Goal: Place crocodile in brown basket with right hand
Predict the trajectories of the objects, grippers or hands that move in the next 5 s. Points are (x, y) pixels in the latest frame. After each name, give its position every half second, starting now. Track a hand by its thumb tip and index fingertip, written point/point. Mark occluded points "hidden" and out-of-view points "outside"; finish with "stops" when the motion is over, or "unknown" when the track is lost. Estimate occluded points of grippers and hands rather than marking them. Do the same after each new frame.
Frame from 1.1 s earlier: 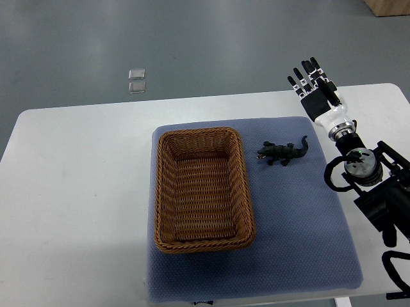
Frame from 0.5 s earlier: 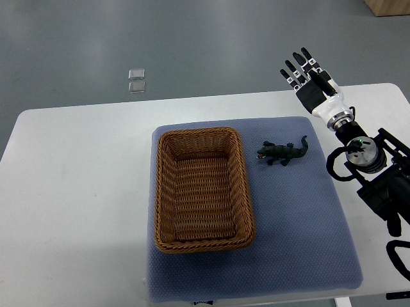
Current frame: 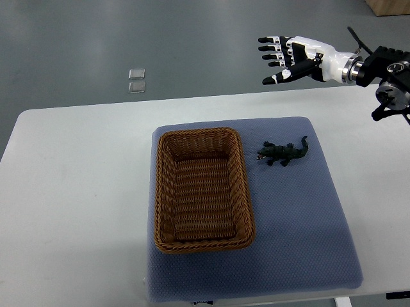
dark green toy crocodile: (283, 152) (283, 152) (283, 152) (283, 152) (283, 152) (286, 153) (289, 155) (293, 138) (295, 104) (236, 119) (192, 157)
five-fingered robot hand: (264, 82)/(259, 40) (290, 113)/(258, 76) (297, 143)/(262, 113) (291, 161)/(259, 131) (282, 170)/(255, 136) (285, 166)/(263, 143) (288, 162)/(270, 150) (292, 145)/(274, 134) (295, 111)/(274, 100) (237, 126)/(215, 114) (191, 163)/(170, 150)

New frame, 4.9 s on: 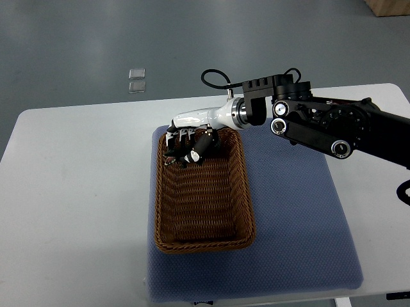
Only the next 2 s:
dark green toy crocodile: (191, 153) (198, 171) (203, 185) stops
five-fingered robot hand: (190, 161)/(170, 148) (196, 175)/(172, 155) (210, 175)/(183, 149) (255, 120)/(236, 87) (299, 65)/(289, 26)

